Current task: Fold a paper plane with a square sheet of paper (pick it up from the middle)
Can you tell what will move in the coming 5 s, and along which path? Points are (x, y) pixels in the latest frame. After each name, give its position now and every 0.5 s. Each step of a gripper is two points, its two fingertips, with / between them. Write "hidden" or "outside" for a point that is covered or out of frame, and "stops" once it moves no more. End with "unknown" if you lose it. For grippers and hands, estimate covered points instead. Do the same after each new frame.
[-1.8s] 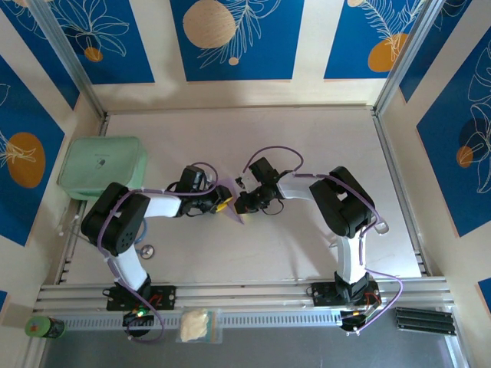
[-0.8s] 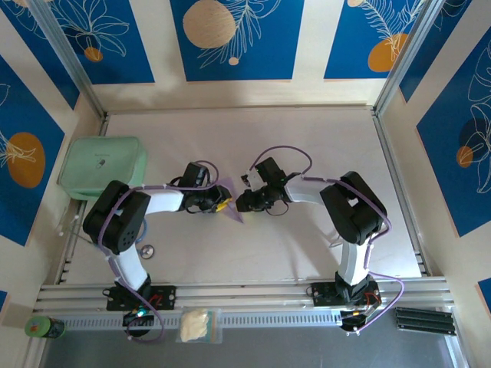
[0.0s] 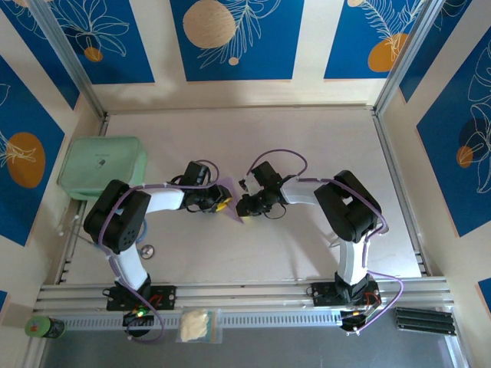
robot's left gripper: (225, 205)/(231, 200) (225, 204)/(231, 199) (223, 195)/(226, 191) (228, 196)/(229, 194) stops

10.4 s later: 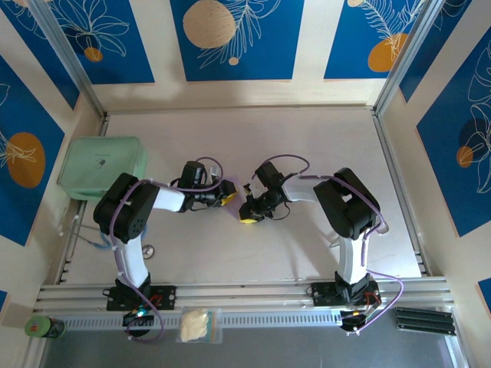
robot's left gripper: (233, 197)/(237, 192) (232, 193)/(236, 190) (232, 192)/(235, 189) (232, 192)/(234, 190) (232, 191)/(234, 189) (232, 191)/(235, 189) (235, 192)/(237, 191) (232, 198)/(234, 197) (224, 187)/(226, 186) (208, 172)/(210, 170) (225, 185)/(227, 184)
robot's right gripper: (241, 220)/(243, 221) (242, 220)/(244, 221) (242, 221)/(244, 221) (241, 214)/(243, 214) stops

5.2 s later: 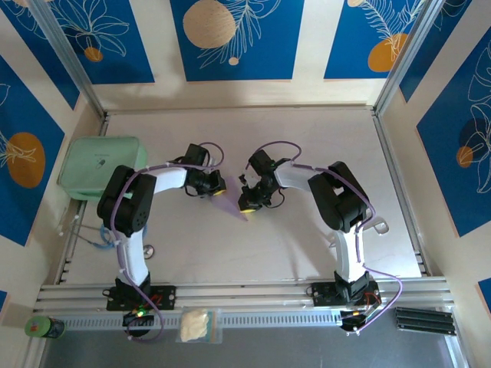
robot's left gripper: (224, 190)/(225, 190) (224, 190)/(224, 190) (224, 190)/(224, 190) (224, 190)/(225, 190) (224, 190)/(225, 190) (225, 190)/(225, 190) (224, 184)/(229, 181) (206, 194)/(216, 186) stops
robot's right gripper: (242, 211)/(243, 211) (232, 198)/(233, 198) (232, 205)/(232, 205) (240, 213)/(240, 213) (246, 217)/(246, 217) (250, 222)/(250, 222) (247, 198)/(250, 199) (235, 187)/(240, 189) (232, 193)/(236, 194) (232, 194)/(236, 195) (231, 194)/(231, 194)

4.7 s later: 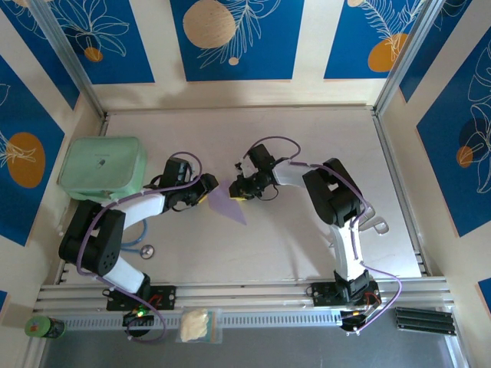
purple folded paper: (226, 200) (223, 188) (225, 175) (225, 170) (226, 166) (219, 169) (202, 174) (202, 180) (206, 183) (209, 185) (211, 187)
robot's left gripper: (206, 194)/(216, 185) (212, 191)/(220, 181) (226, 177)/(230, 169) (230, 170)/(232, 167) (231, 168)/(231, 166) (226, 173)/(226, 172) (209, 174)/(210, 174) (206, 182)/(208, 184) (207, 186)/(211, 189) (227, 197)/(236, 199) (209, 193)/(218, 193)
robot's right gripper: (231, 197)/(233, 197) (232, 182)/(233, 182) (233, 167)/(233, 168) (232, 163)/(232, 164) (233, 162)/(234, 164) (256, 156)/(262, 161) (280, 165)/(290, 169) (289, 167)/(299, 173) (292, 167)/(302, 173) (292, 167)/(301, 174) (285, 169)/(293, 176)

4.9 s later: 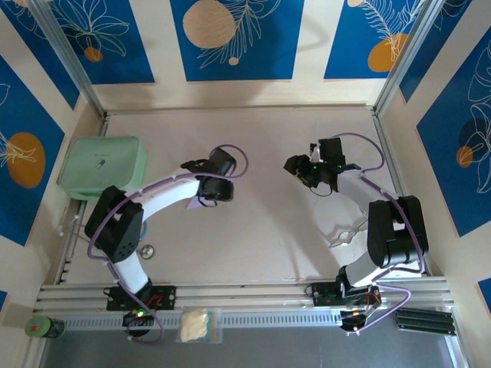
purple folded paper: (210, 187) (213, 188) (230, 193) (234, 194) (236, 195) (236, 195) (236, 195) (237, 194) (242, 190) (249, 189) (254, 191)
robot's left gripper: (217, 194)/(227, 195) (203, 195)/(208, 194) (224, 200)/(228, 199) (229, 196)/(232, 195) (224, 203)/(225, 203) (225, 202)/(225, 202) (225, 202)/(225, 202) (225, 202)/(225, 202) (222, 199)/(227, 198) (232, 197)/(244, 203) (244, 203)/(250, 212)
robot's right gripper: (286, 168)/(295, 175) (281, 171)/(290, 178) (277, 176)/(286, 182) (258, 189)/(268, 196) (246, 195)/(254, 200) (244, 199)/(251, 203) (242, 198)/(248, 201) (241, 194)/(245, 198) (244, 195)/(244, 195) (257, 189)/(257, 189) (262, 195)/(262, 195)

